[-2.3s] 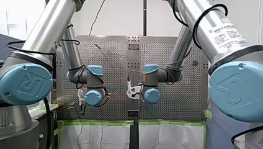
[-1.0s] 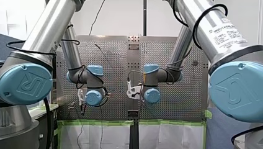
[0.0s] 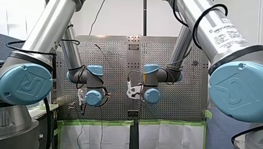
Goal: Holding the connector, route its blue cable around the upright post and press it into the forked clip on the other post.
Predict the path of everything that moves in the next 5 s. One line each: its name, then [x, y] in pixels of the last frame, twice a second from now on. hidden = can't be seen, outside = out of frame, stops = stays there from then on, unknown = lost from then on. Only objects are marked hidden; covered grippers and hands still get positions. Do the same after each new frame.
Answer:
robot's right gripper: [141, 88] [141, 88] [141, 88] [141, 88] [141, 88] [141, 88] [141, 88] [141, 88] [140, 94] [141, 100] [141, 100]

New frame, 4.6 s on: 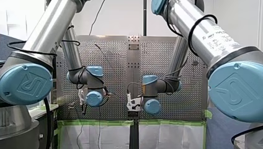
thin blue cable with connector: [100, 120] [101, 119] [101, 117] [96, 112] [97, 109] [93, 103] [89, 96] [86, 90] [83, 85] [85, 82] [85, 80]
robot's left gripper: [104, 90] [104, 90] [106, 85] [106, 77] [104, 77] [98, 73] [95, 66] [90, 57] [88, 47] [89, 43] [88, 37]
robot's right gripper: [141, 100] [141, 100] [142, 97] [148, 106] [147, 94] [143, 80] [143, 64] [140, 54] [139, 51] [138, 45] [138, 42]

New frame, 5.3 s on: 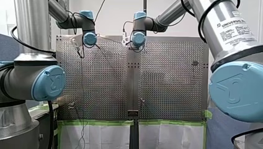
thin blue cable with connector: [84, 78] [82, 80] [81, 80] [83, 82] [89, 86] [92, 87] [95, 87] [98, 85] [99, 84] [102, 84] [103, 84]
robot's left gripper: [88, 36] [84, 40] [80, 42] [85, 49] [90, 54] [92, 54] stops
robot's right gripper: [137, 43] [135, 47] [135, 49] [137, 51] [139, 56] [140, 62] [144, 68] [151, 77] [160, 89] [170, 104] [170, 110]

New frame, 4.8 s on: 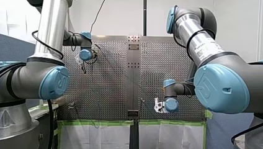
thin blue cable with connector: [103, 84] [104, 85] [106, 86] [109, 87] stops
robot's left gripper: [94, 55] [94, 55] [93, 55] [93, 55] [93, 55] [92, 55] [92, 55] [91, 56] [91, 56] [88, 59] [83, 56]
robot's right gripper: [171, 107] [169, 120] [174, 136] [178, 139] [175, 126] [174, 117] [177, 105] [177, 104] [177, 107] [177, 107] [178, 111]

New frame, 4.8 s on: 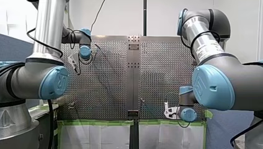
robot's left gripper: [86, 57] [80, 57] [80, 49] [83, 31] [86, 26] [91, 37] [90, 36] [89, 36] stops

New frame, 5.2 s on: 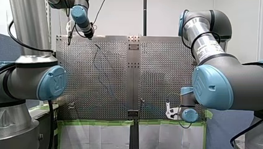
robot's left gripper: [90, 36] [95, 43] [102, 52] [109, 52] [109, 52] [105, 52] [104, 51] [103, 49] [103, 51] [102, 52] [100, 55]

